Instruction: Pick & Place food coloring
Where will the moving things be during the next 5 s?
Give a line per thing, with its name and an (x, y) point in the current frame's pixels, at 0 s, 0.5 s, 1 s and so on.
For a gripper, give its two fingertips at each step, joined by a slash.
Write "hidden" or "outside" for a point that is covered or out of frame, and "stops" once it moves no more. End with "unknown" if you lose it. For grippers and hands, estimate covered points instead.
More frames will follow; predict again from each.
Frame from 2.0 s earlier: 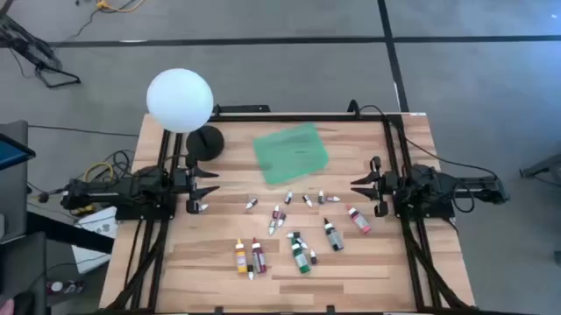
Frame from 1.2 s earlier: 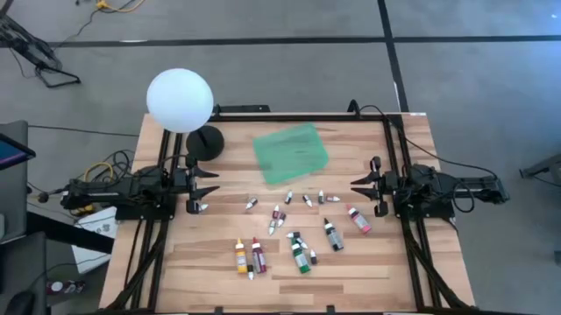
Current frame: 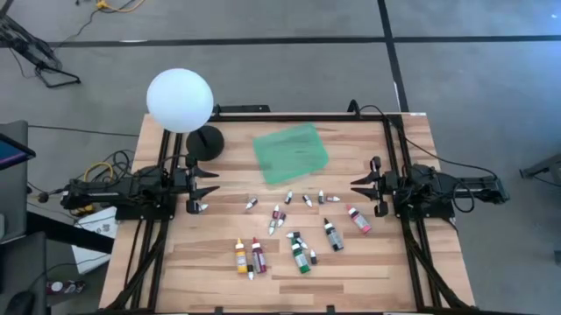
robot's left gripper: (220, 177)/(220, 187) (220, 180)/(220, 188) (220, 178)/(219, 187) (219, 180)/(217, 189) (203, 183)/(200, 194) (219, 182)/(215, 194) (236, 208)/(233, 219) (239, 217)/(238, 227) stops
robot's right gripper: (351, 188)/(350, 184) (354, 184)/(353, 180) (362, 178)/(361, 174) (344, 182)/(343, 177) (318, 175)/(318, 170) (313, 171)/(314, 166) (318, 178)/(319, 173) (327, 190)/(329, 181) (340, 197)/(345, 190) (345, 211)/(353, 201) (349, 212)/(355, 202)

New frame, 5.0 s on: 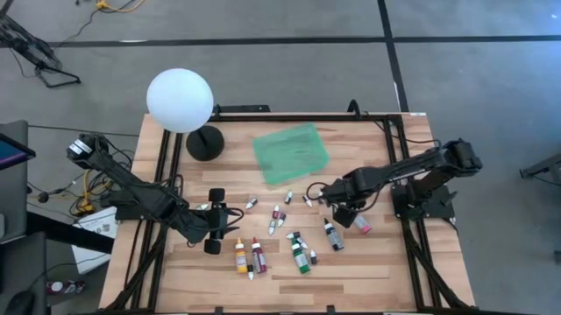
pink food coloring bottle: (359, 220) (359, 220) (359, 220) (360, 221) (360, 221) (359, 221) (359, 221) (359, 221) (359, 221) (357, 219) (350, 214)
robot's right gripper: (349, 212)/(355, 202) (347, 213)/(354, 203) (350, 213)/(356, 205) (349, 214)/(354, 207) (350, 214)/(353, 209) (347, 215)/(349, 209) (346, 217)/(349, 210) (345, 217)/(349, 210) (346, 217)/(349, 211) (344, 213)/(346, 208) (335, 209)/(337, 203)

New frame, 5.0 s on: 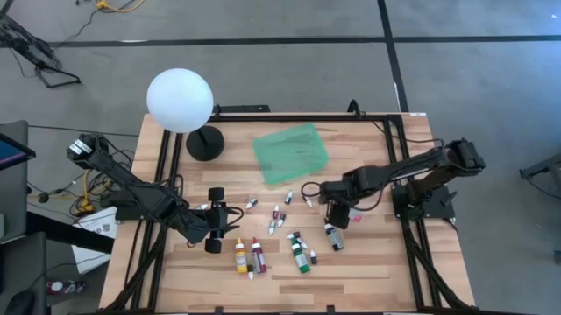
pink food coloring bottle: (350, 214) (327, 187) (311, 156) (316, 141) (325, 137) (325, 135) (312, 132) stops
robot's right gripper: (335, 209)/(337, 203) (312, 187)/(313, 180) (299, 155)/(302, 149) (305, 141)/(308, 136) (326, 133)/(330, 127) (322, 129)/(326, 124) (310, 126)/(314, 122) stops

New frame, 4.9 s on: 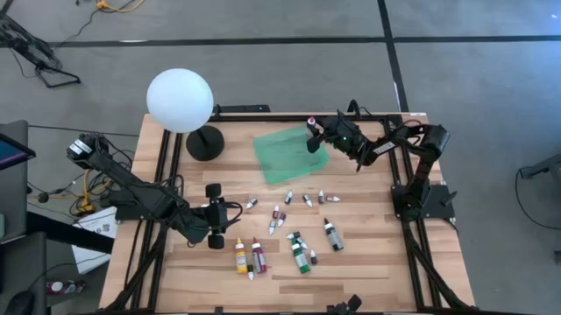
robot's right gripper: (307, 123)/(312, 119) (307, 124)/(312, 119) (306, 120)/(312, 114) (316, 135)/(321, 128) (326, 191)/(328, 184) (326, 217)/(330, 209) (324, 227)/(330, 216) (323, 227)/(330, 216) (325, 228)/(333, 217) (327, 229)/(335, 219) (332, 231)/(341, 222)

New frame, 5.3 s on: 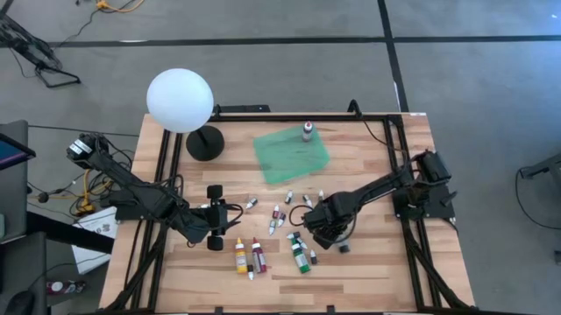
black food coloring bottle: (340, 239) (347, 240) (350, 242) stops
robot's right gripper: (333, 234)/(340, 226) (333, 236)/(336, 229) (336, 240)/(339, 232) (338, 244)/(342, 233) stops

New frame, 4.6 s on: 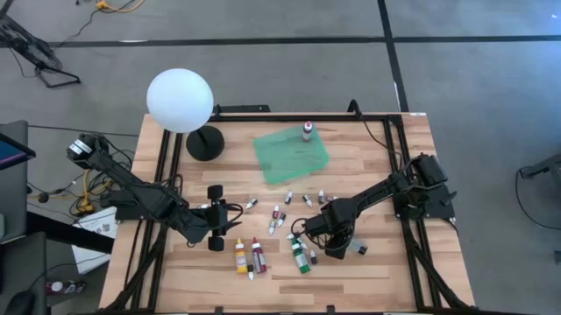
black food coloring bottle: (353, 243) (354, 242) (354, 242) (348, 240) (338, 233) (329, 225) hidden hidden (348, 168) (331, 154) (323, 145)
robot's right gripper: (341, 244)/(344, 233) (342, 241)/(344, 234) (342, 242)/(344, 234) (340, 240)/(342, 234) (323, 237)/(323, 230) (314, 214)/(315, 207) (327, 183)/(329, 175) (351, 172)/(354, 165) (346, 163)/(349, 157) (330, 149)/(334, 143) (315, 135)/(320, 131)

